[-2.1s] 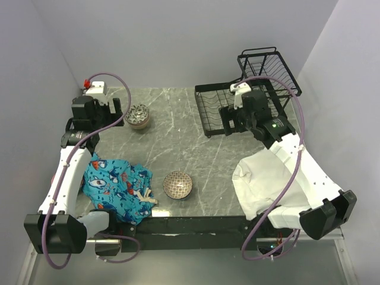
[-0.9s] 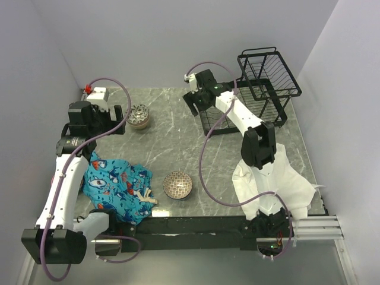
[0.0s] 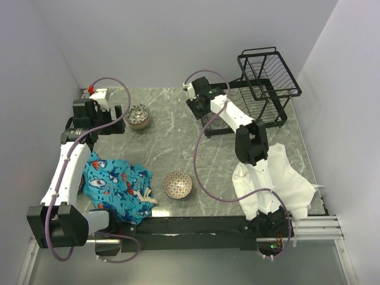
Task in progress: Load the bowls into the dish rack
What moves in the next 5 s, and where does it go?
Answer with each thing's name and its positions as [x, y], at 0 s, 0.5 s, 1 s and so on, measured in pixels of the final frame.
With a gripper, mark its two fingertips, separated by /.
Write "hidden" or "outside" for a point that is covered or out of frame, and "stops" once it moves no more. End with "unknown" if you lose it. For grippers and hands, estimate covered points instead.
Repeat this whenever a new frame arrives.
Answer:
black wire dish rack: [249, 97] [249, 98] [243, 105] [229, 110] [215, 111] [213, 108] [214, 106] [215, 103] stops
robot's left gripper: [104, 125]/[125, 125] [105, 128]/[126, 129] [106, 132]/[127, 134] [105, 133]/[126, 135] [105, 133]/[126, 136] [105, 134]/[126, 136] [106, 134]/[127, 136] [107, 134]/[128, 136] [107, 134]/[128, 136] [113, 139]/[131, 148] [116, 128]/[133, 139]
robot's right gripper: [197, 119]/[202, 115] [204, 121]/[204, 121] [205, 144]/[205, 144] [210, 158]/[210, 158] [218, 162]/[218, 162] [223, 156]/[223, 156] [227, 152]/[227, 152] [227, 149]/[227, 149] [226, 149]/[226, 147] [223, 141]/[226, 132] [217, 147]/[226, 136]

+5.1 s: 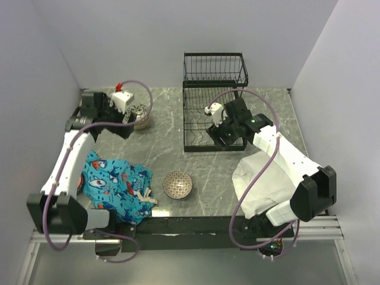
pink bowl with floral interior: [138, 115] [138, 115] [138, 115] [138, 115] [138, 115] [138, 115] [138, 115] [137, 115] [136, 113] [138, 109] [163, 116]
robot's left gripper: [116, 119]/[133, 130] [131, 112]/[139, 123] [137, 112]/[143, 122] [141, 113]/[148, 122] [141, 115]/[147, 123] [142, 117]/[148, 123] [142, 117]/[148, 124] [144, 117]/[147, 120] [146, 119]/[146, 119] [145, 111]/[145, 111] [166, 124]/[166, 124]
robot's right gripper: [216, 146]/[225, 136] [215, 143]/[225, 134] [217, 141]/[226, 132] [217, 141]/[227, 132] [216, 140]/[225, 132] [216, 140]/[225, 132] [215, 140]/[224, 132] [214, 141]/[223, 132] [213, 141]/[222, 132] [212, 138]/[221, 130] [234, 128]/[247, 123]

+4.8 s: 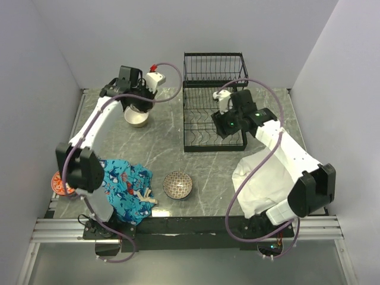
pink bowl with floral interior: [141, 104] [181, 125] [208, 130] [224, 121] [229, 120] [231, 117] [230, 114] [231, 112] [229, 109] [227, 108] [224, 107]
robot's left gripper: [152, 107]/[152, 107] [181, 140]/[181, 140] [205, 126]/[205, 126] [227, 118]/[227, 118] [230, 118]/[230, 118] [235, 116]/[235, 116] [231, 113]/[231, 113] [231, 113]/[231, 113] [230, 110]/[230, 110] [228, 109]/[229, 109] [221, 109]/[223, 109]
robot's right gripper: [218, 133]/[228, 126] [244, 135]/[264, 131] [258, 140]/[280, 140] [261, 144]/[282, 147] [261, 147]/[282, 150] [261, 149]/[281, 153] stops

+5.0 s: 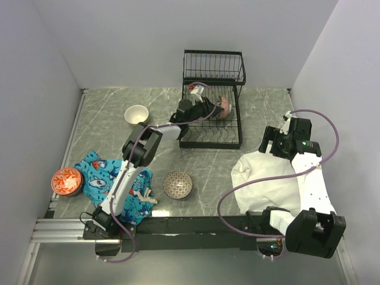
plain beige bowl: [137, 116] [137, 116] [137, 116] [137, 116] [137, 116] [137, 116] [136, 115] [136, 117] [159, 105] [190, 115] [204, 109]
robot's left gripper: [221, 109]/[223, 109] [220, 110]/[223, 111] [213, 123]/[216, 125] [168, 108]/[174, 117] [143, 115]/[150, 121] [142, 115]/[148, 120] [144, 119]/[145, 121] [143, 124]/[144, 125] [164, 117]/[165, 117] [191, 116]/[191, 116] [206, 110]/[206, 110]
robot's right gripper: [260, 149]/[280, 154] [259, 149]/[278, 154] [257, 149]/[276, 154] [242, 130]/[261, 127] [234, 116]/[251, 114] [235, 114]/[253, 111] [235, 115]/[253, 111] [235, 117]/[253, 113] [238, 118]/[256, 115] [240, 120]/[259, 117] [242, 124]/[261, 121]

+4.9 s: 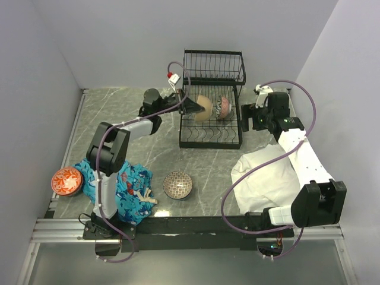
plain beige bowl: [203, 109] [208, 110] [215, 114] [220, 112] [219, 111] [216, 108] [216, 107] [217, 107] [217, 107] [216, 107] [211, 105]
robot's left gripper: [204, 109]/[205, 109] [210, 109]/[210, 109] [216, 115]/[216, 115] [223, 117]/[223, 118] [222, 112]/[222, 112] [219, 111]/[219, 111] [218, 111]/[218, 111] [218, 110]/[219, 110] [217, 111]/[218, 111] [216, 110]/[216, 110] [211, 108]/[213, 109]
robot's right gripper: [241, 124]/[260, 121] [243, 126]/[262, 122] [243, 128]/[261, 124] [241, 130]/[260, 126] [241, 132]/[259, 128] [240, 133]/[258, 129] [234, 133]/[252, 129] [231, 134]/[249, 129] [229, 133]/[246, 127] [225, 132]/[242, 126] [225, 132]/[242, 126]

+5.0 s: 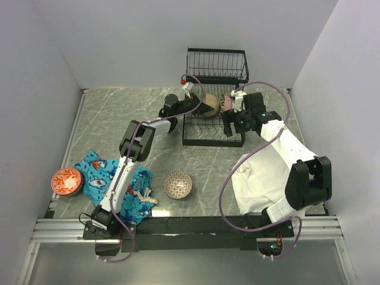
robot's left gripper: [211, 108]/[213, 109] [209, 111]/[212, 112] [203, 113]/[206, 114] [188, 125]/[192, 127] [99, 132]/[105, 136] [76, 169]/[86, 171] [76, 176]/[86, 176] [74, 182]/[84, 182] [76, 181]/[83, 181] [79, 180]/[83, 180] [81, 179]/[82, 179]
robot's right gripper: [225, 132]/[242, 126] [224, 131]/[241, 125] [223, 129]/[240, 122] [224, 127]/[241, 120] [221, 125]/[237, 117] [219, 131]/[233, 122] [217, 125]/[232, 116] [218, 117]/[234, 107] [218, 125]/[233, 117] stops

